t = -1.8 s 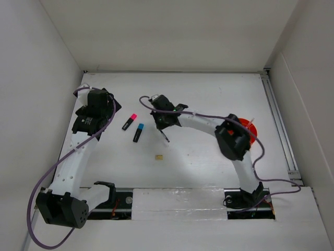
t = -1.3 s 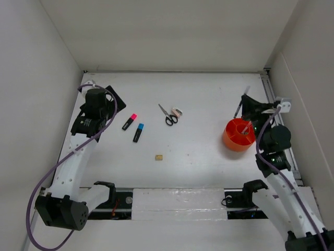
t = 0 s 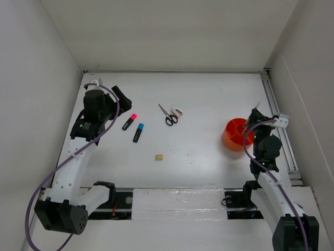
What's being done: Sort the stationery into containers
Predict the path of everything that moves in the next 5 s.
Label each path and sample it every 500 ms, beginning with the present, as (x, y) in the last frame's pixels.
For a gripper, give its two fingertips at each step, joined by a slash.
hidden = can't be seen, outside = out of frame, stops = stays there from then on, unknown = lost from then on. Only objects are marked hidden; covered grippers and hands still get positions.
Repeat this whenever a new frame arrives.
black pen with clear barrel: (252, 116) (249, 118) hidden hidden (244, 125) hidden hidden hidden (244, 125) hidden hidden
robot's right gripper: (254, 109)/(254, 109) (251, 112)/(251, 112) (247, 112)/(252, 113) (240, 107)/(255, 110) (204, 89)/(223, 86) (179, 107)/(193, 102) (178, 111)/(186, 108) (179, 107)/(183, 106) (180, 110)/(183, 108) (179, 109)/(181, 108) (177, 109)/(180, 108)

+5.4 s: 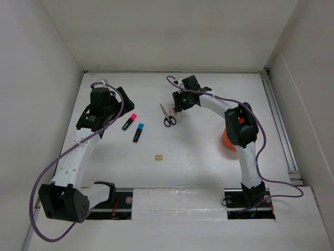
small pink stapler: (173, 110) (173, 111) (173, 111) (173, 111) (173, 111) (173, 111) (180, 107) (196, 102) (225, 103) (240, 104) hidden
robot's right gripper: (176, 111)/(181, 109) (173, 107)/(179, 104) (168, 108)/(175, 105) (170, 108)/(177, 105) (169, 106)/(177, 103) (171, 110)/(176, 108) (172, 110)/(176, 108) (190, 97)/(195, 95) (224, 100)/(230, 99) (243, 107)/(249, 109) (252, 103)/(258, 106)

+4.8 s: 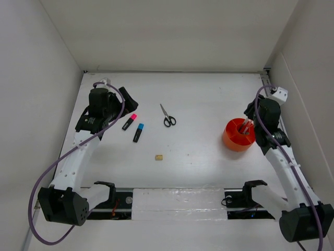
small pink stapler: hidden (243, 107) (230, 112) (242, 112) hidden (262, 131) (260, 130) (258, 131) (256, 132) (255, 132) (253, 133)
robot's right gripper: (250, 104)/(257, 107) (250, 104)/(257, 107) (226, 111)/(232, 112) (239, 111)/(245, 113) (272, 123)/(277, 128) (265, 125)/(270, 130) (261, 123)/(266, 128) (257, 124)/(262, 129) (257, 125)/(262, 129) (256, 126)/(260, 130) (253, 126)/(258, 130)

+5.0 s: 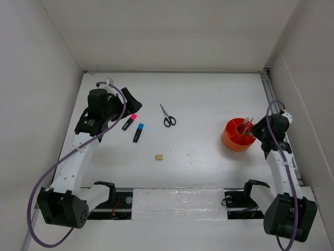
robot's left gripper: (125, 110)/(141, 104) (125, 110)/(141, 104) (125, 110)/(141, 104) (125, 110)/(141, 104) (125, 110)/(141, 104) (125, 110)/(141, 104) (124, 110)/(140, 104) (120, 111)/(136, 104) (126, 119)/(144, 113) (153, 152)/(172, 151) (149, 159)/(167, 157)
robot's right gripper: (253, 126)/(258, 130) (253, 127)/(258, 131) (254, 126)/(259, 130) (254, 126)/(259, 130) (253, 126)/(260, 131) (253, 126)/(260, 131) (254, 123)/(263, 131) (259, 113)/(269, 120) (208, 123)/(220, 121) (225, 117)/(239, 116) (223, 122)/(237, 121)

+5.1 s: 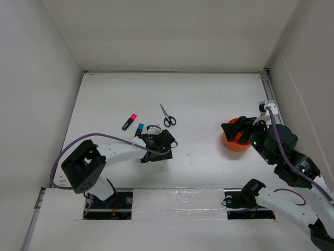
yellow eraser: hidden hidden (159, 157) hidden hidden (185, 103) (187, 104) (189, 106) (189, 105) (190, 104) (191, 101)
robot's left gripper: (149, 159)/(167, 157) (150, 157)/(164, 155) (154, 157)/(162, 156) (157, 157)/(161, 157) (170, 145)/(174, 144) (177, 102)/(180, 99) (186, 104)/(189, 101) (187, 105)/(190, 102) (186, 105)/(189, 102) (185, 105)/(191, 100) (171, 105)/(186, 94)
robot's right gripper: (222, 123)/(236, 121) (222, 124)/(236, 122) (222, 124)/(236, 122) (223, 124)/(236, 122) (220, 125)/(232, 123) (203, 130)/(211, 124) (188, 120)/(195, 115) (185, 108)/(191, 105) (185, 105)/(186, 104) (186, 103)/(187, 103) (200, 98)/(202, 98)

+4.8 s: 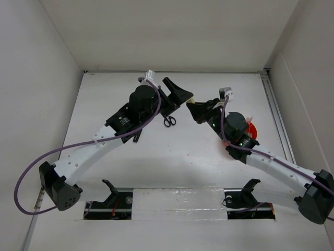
yellow eraser: (191, 101) hidden hidden hidden (237, 97) (245, 96) (258, 93) hidden hidden hidden hidden
robot's left gripper: (180, 104)/(192, 94) (149, 109)/(167, 101) (149, 119)/(169, 114) (126, 117)/(143, 110) (128, 123)/(146, 119) stops
robot's right gripper: (188, 103)/(189, 102) (235, 97)/(237, 99) (244, 105)/(246, 106) (245, 91)/(247, 92) (235, 99)/(236, 99) (245, 96)/(246, 95) (247, 100)/(249, 99) (266, 95)/(268, 97) (239, 104)/(241, 105) (230, 108)/(231, 109) (239, 110)/(240, 111)

